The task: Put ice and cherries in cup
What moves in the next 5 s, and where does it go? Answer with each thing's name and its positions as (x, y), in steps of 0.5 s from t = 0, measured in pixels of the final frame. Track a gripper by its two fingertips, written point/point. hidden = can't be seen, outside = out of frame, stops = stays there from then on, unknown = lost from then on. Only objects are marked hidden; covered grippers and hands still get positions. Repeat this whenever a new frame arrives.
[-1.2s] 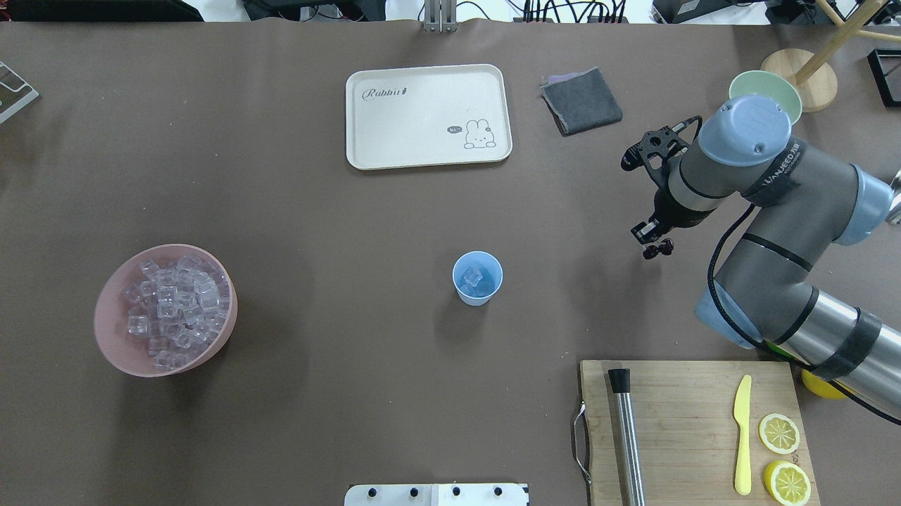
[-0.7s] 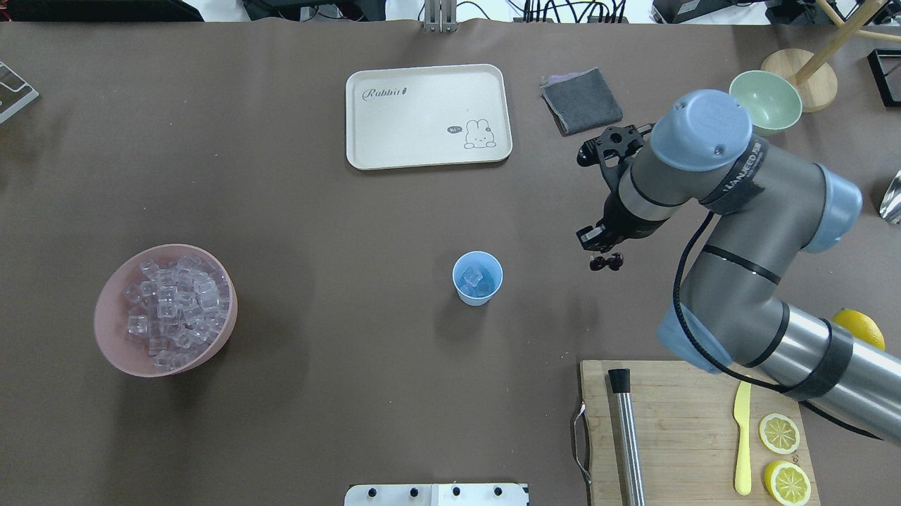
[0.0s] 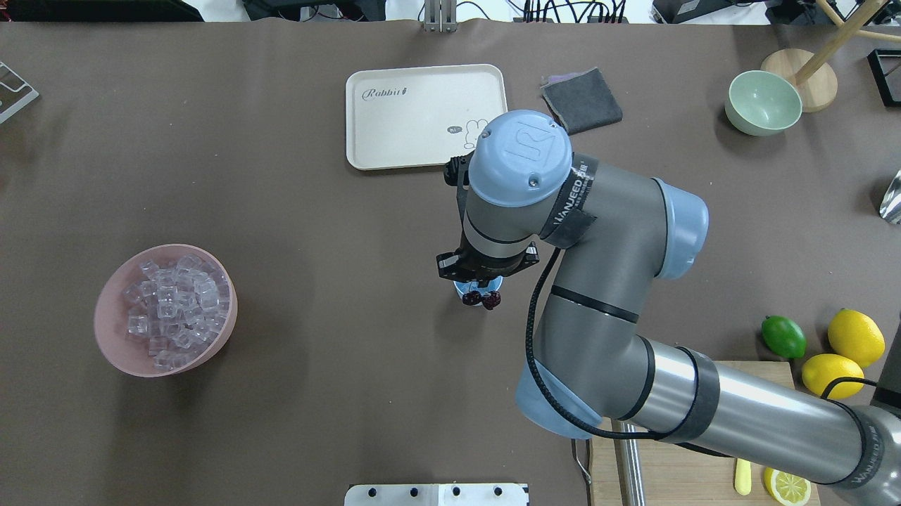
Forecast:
pair of dark cherries: (481, 298) (479, 288) (477, 278) (477, 278) (478, 288) stops
robot's right gripper: (481, 279)/(481, 279) (455, 260)/(456, 260) (468, 253)/(469, 253) (474, 260)/(480, 258) (451, 263)/(505, 253) (504, 226)/(563, 219) (624, 183)/(689, 173) (795, 177)/(864, 162) outside outside outside

